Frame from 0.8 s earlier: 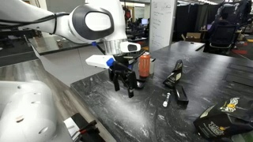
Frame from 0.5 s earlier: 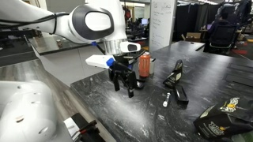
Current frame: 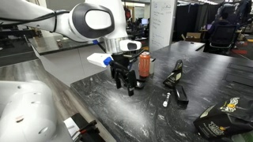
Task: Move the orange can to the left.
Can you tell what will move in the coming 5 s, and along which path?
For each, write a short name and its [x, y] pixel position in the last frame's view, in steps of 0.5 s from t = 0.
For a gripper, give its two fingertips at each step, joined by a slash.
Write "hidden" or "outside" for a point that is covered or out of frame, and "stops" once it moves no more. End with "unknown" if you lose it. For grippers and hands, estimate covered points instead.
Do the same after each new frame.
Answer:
gripper: [132, 94]/[120, 88] [134, 86]/[127, 78] [142, 74]/[140, 65] [143, 73]/[141, 64] [145, 71]/[144, 62] [153, 69]/[153, 62] [158, 66]/[158, 64] [159, 68]/[159, 68] [154, 71]/[154, 71] [151, 74]/[151, 74] [147, 75]/[147, 75]

